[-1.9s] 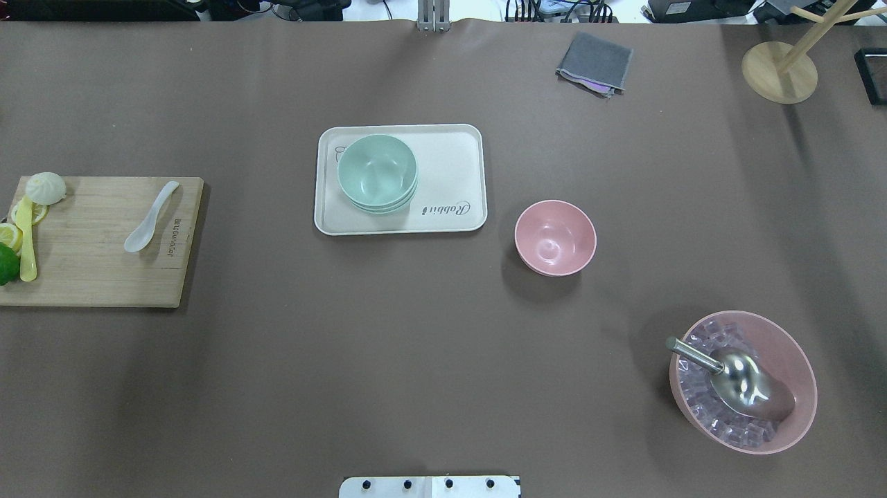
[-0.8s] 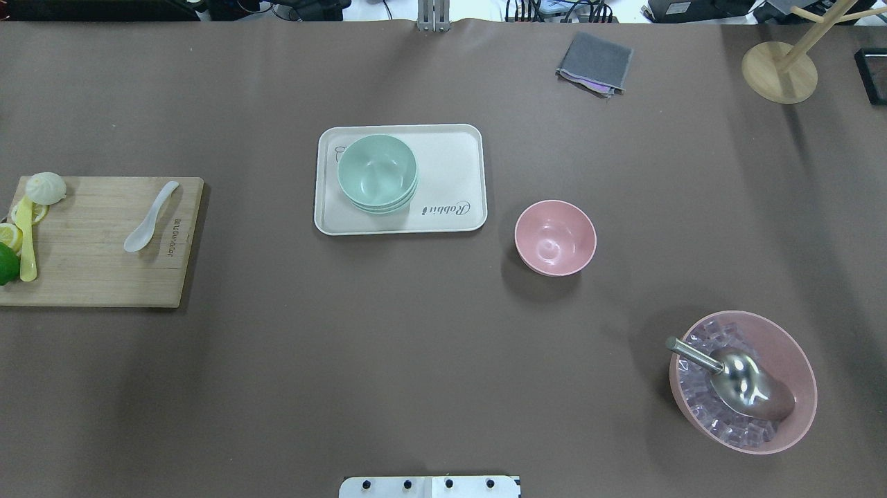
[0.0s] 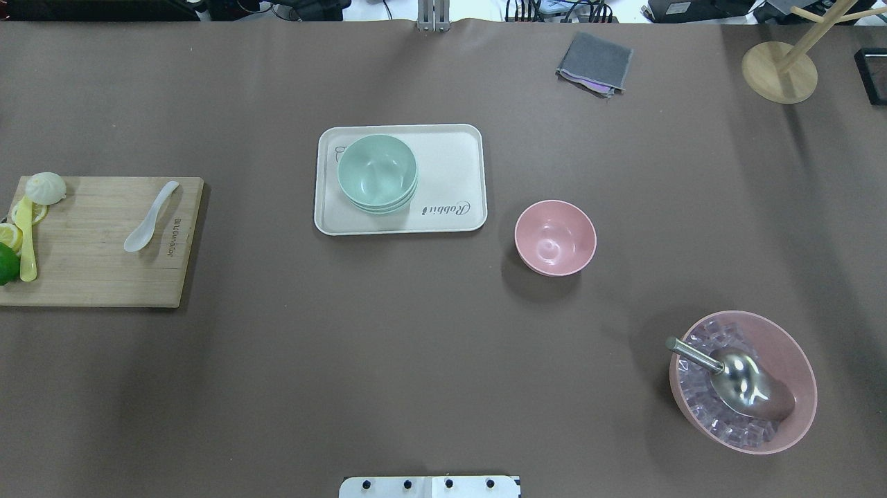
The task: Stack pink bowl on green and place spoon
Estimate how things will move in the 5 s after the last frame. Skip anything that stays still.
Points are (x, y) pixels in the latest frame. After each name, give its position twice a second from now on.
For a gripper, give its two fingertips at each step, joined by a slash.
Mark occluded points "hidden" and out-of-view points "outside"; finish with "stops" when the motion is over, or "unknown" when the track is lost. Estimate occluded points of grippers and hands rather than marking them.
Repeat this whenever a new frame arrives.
robot's left gripper: outside outside outside outside outside outside (34, 107)/(81, 124) (48, 108)/(93, 124) stops
robot's right gripper: outside outside outside outside outside outside (833, 154)/(875, 144) (696, 170)/(738, 161) (591, 214)/(636, 204) (564, 241)/(603, 232) (579, 228)/(584, 227)

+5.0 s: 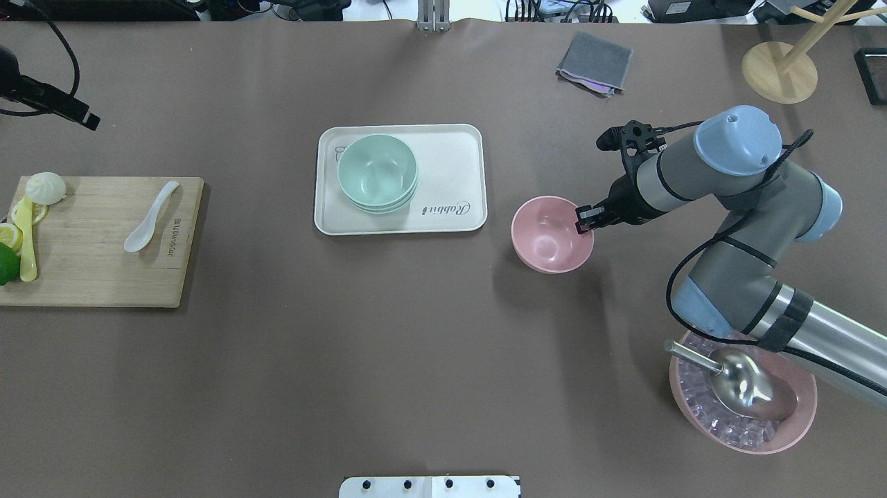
small pink bowl: (552, 234) (553, 213) (538, 161) (534, 128) (528, 109) (527, 107) (528, 105) (525, 103) (509, 100) (452, 95) (398, 113)
white soup spoon: (150, 219) (150, 219) (150, 219) (150, 219) (150, 219) (150, 219) (150, 219) (155, 210) (168, 189) (205, 134) (227, 101)
robot's left gripper: (50, 107)/(95, 123) (50, 106)/(95, 123) (90, 124)/(133, 139) (108, 162)/(148, 179) (120, 182)/(159, 199) (137, 195)/(170, 209) (147, 202)/(173, 213) (159, 207)/(167, 210) (169, 178)/(178, 179) (203, 117)/(211, 115) (228, 88)/(236, 84)
robot's right gripper: (578, 228)/(584, 227) (581, 212)/(583, 212) (568, 169)/(570, 169) (565, 138)/(567, 139) (560, 123)/(562, 124) (559, 120)/(561, 121) (559, 120)/(561, 120) (559, 120)/(561, 120) (547, 113)/(549, 114) (496, 103)/(498, 104) (429, 128)/(431, 129)

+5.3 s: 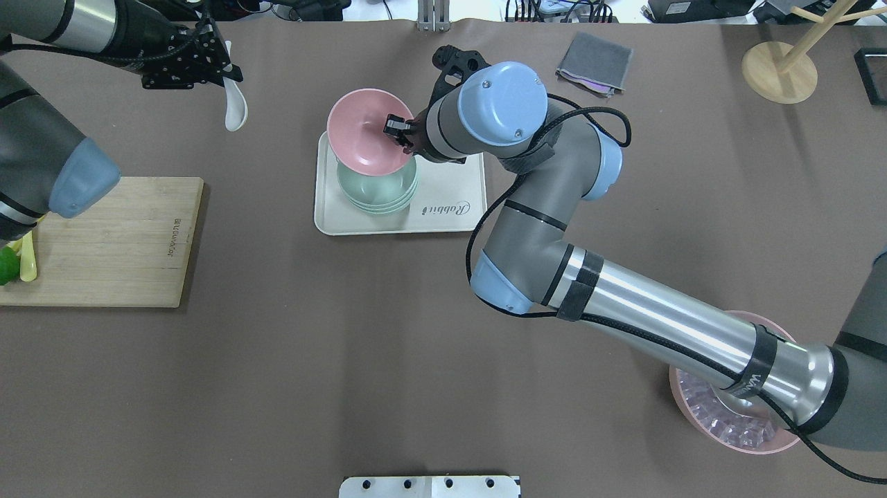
small pink bowl: (370, 133) (372, 148) (374, 163) stops
white soup spoon: (233, 91) (238, 89) (243, 86) (288, 96) (350, 127) (367, 159) stops
robot's left gripper: (232, 81)/(240, 76) (234, 79)/(243, 74) (235, 78)/(243, 73) (280, 75)/(287, 69) (353, 115)/(360, 110) (363, 146)/(371, 141) (330, 137)/(367, 118) (231, 108)/(281, 102) (60, 90)/(115, 94) outside/(0, 114) outside
robot's right gripper: (410, 147)/(413, 148) (406, 167)/(408, 168) (397, 163)/(423, 172) (405, 132)/(454, 152) (457, 104)/(507, 124) (490, 88)/(539, 108) (524, 80)/(574, 97) (667, 90)/(719, 91) (864, 129)/outside outside outside

